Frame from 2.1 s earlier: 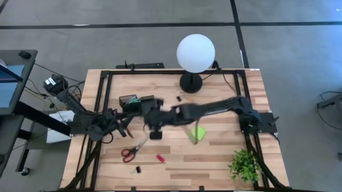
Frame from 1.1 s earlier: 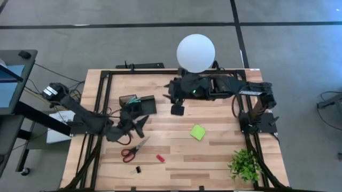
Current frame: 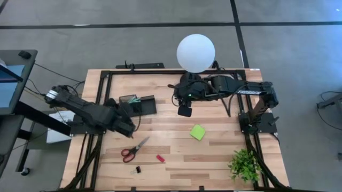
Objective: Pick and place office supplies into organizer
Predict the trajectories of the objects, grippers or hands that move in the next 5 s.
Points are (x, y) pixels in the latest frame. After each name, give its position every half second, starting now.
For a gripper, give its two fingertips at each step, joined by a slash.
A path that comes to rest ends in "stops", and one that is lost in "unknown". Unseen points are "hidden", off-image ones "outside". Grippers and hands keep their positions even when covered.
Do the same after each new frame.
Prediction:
robot's left gripper: (124, 111)/(128, 117) (122, 125)/(123, 132) (126, 121)/(124, 127) (139, 115)/(138, 123) (124, 120)/(124, 127) (123, 123)/(122, 129) (125, 127)/(124, 132) (128, 126)/(128, 130) (128, 130)/(128, 134) (143, 138)/(143, 143) (151, 136)/(150, 141)

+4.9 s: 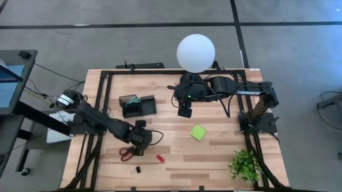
robot's left gripper: (147, 138)/(147, 142) (128, 127)/(129, 131) (127, 130)/(127, 134) (126, 131)/(127, 135) (126, 132)/(126, 136) (128, 134)/(128, 134) (135, 116)/(135, 116) (129, 100)/(129, 100) (128, 98)/(128, 98) (124, 87)/(124, 87) (122, 99)/(122, 99)
robot's right gripper: (176, 99)/(177, 93) (176, 100)/(178, 93) (176, 100)/(178, 93) (176, 100)/(178, 93) (177, 100)/(178, 93) (177, 100)/(178, 93) (181, 94)/(183, 88) (184, 99)/(187, 91) (180, 98)/(182, 91) (182, 94)/(185, 88) (183, 94)/(186, 88)

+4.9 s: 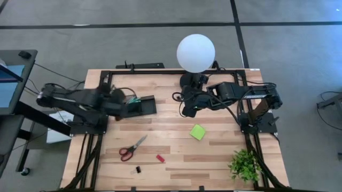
black mesh organizer: (138, 106) (138, 106) (138, 106) (138, 106) (138, 106) (144, 107) (155, 109) stops
robot's left gripper: (120, 99)/(120, 99) (123, 94)/(123, 94) (121, 91)/(121, 91) (110, 86)/(115, 88) (113, 94)/(117, 96) (122, 96)/(123, 96) (140, 97)/(140, 97) (133, 85)/(133, 85) (125, 85)/(126, 86) (118, 88)/(122, 90) (115, 91)/(119, 93)
robot's right gripper: (184, 95)/(186, 88) (184, 95)/(187, 88) (181, 99)/(184, 92) (182, 105)/(184, 99) (181, 105)/(184, 99) (181, 108)/(183, 101) (182, 109)/(184, 102) (196, 114)/(200, 109) (200, 126)/(204, 121) (200, 130)/(204, 125) (200, 130)/(203, 125)

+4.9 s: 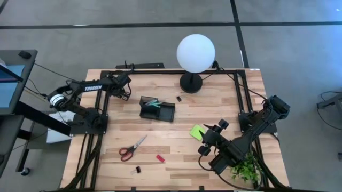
robot's left gripper: (115, 91)/(119, 93) (116, 93)/(119, 95) (118, 91)/(121, 92) (117, 89)/(120, 90) (120, 92)/(122, 93) (126, 99)/(128, 100) (121, 98)/(121, 98) (125, 97)/(128, 98) (124, 99)/(128, 99) (136, 106)/(138, 107) (143, 110)/(145, 111)
robot's right gripper: (200, 130)/(203, 125) (199, 131)/(203, 125) (199, 130)/(203, 125) (198, 126)/(202, 121) (199, 131)/(203, 125) (198, 129)/(202, 123) (197, 126)/(201, 120) (200, 119)/(204, 114) stops

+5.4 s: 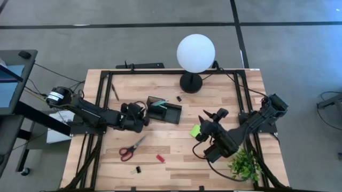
robot's left gripper: (144, 108)/(145, 109) (130, 105)/(132, 106) (130, 103)/(132, 104) (130, 106)/(132, 107) (125, 98)/(127, 98) (122, 95)/(126, 95) (119, 99)/(123, 99) (114, 100)/(117, 100) (114, 98)/(118, 97) (114, 98)/(117, 97) (117, 96)/(120, 95)
robot's right gripper: (199, 115)/(203, 110) (198, 112)/(202, 107) (195, 117)/(199, 112) (189, 119)/(194, 114) (188, 118)/(192, 113) (189, 117)/(193, 113) (189, 118)/(193, 113) (189, 120)/(193, 115) stops

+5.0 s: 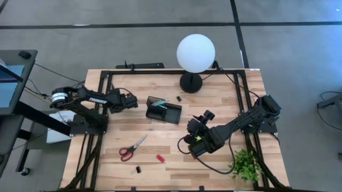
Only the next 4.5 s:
red-brown pen: (115, 92) (115, 92) (118, 91) (129, 94) (139, 98) (143, 107) (145, 118) (146, 124) hidden hidden
robot's left gripper: (117, 96)/(120, 95) (116, 97)/(120, 96) (119, 96)/(121, 96) (123, 97)/(124, 97) (141, 102)/(142, 102) (139, 108)/(140, 109) (139, 107)/(140, 108) (147, 109)/(147, 110) (149, 105)/(149, 106) (151, 108)/(152, 109)
robot's right gripper: (189, 121)/(193, 116) (190, 124)/(193, 119) (190, 127)/(194, 122) (191, 129)/(194, 124) (190, 126)/(194, 121) (190, 127)/(194, 122) (190, 127)/(194, 121) (190, 126)/(194, 121) (189, 123)/(193, 118) (189, 123)/(193, 118)

